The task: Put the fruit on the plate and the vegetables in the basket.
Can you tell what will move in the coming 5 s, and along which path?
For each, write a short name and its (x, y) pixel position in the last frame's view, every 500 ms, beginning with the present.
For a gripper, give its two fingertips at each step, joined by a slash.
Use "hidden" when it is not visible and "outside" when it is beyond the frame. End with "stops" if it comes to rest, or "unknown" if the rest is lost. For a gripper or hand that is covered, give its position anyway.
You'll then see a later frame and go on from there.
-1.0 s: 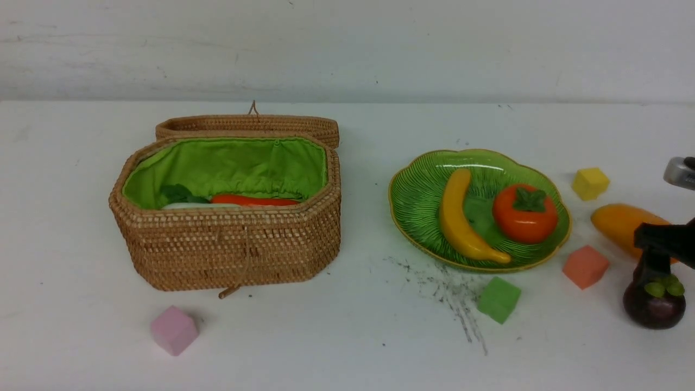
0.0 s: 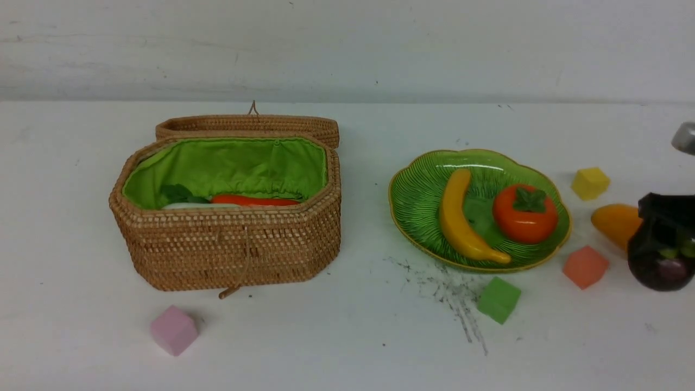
dark purple mangosteen: (661, 262) (547, 174) (492, 161) (493, 174) (507, 179) stops
orange mango: (641, 234) (641, 234) (641, 234) (641, 234) (641, 234) (640, 234) (639, 237) (623, 235) (552, 216) (481, 196) (467, 197)
yellow banana: (459, 222) (459, 222) (459, 222) (458, 221) (453, 219) (453, 219) (453, 219) (452, 220) (450, 220) (447, 221) (444, 222)
robot's right gripper: (631, 253)/(683, 268) (522, 163)/(564, 167) (474, 155)/(509, 158) (480, 154)/(522, 157) (625, 118)/(669, 112) (672, 178)/outside (637, 229)/(666, 199) (622, 270)/(639, 246) (484, 136)/(508, 126) (444, 183)/(480, 181) (450, 174)/(485, 174)

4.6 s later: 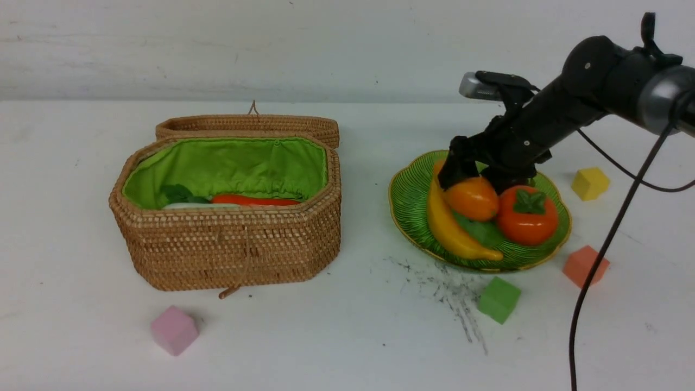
orange mango: (467, 192) (467, 198) (466, 204) stops
robot's right gripper: (442, 183)/(481, 182) (465, 161)/(498, 160) outside outside outside outside outside outside stops

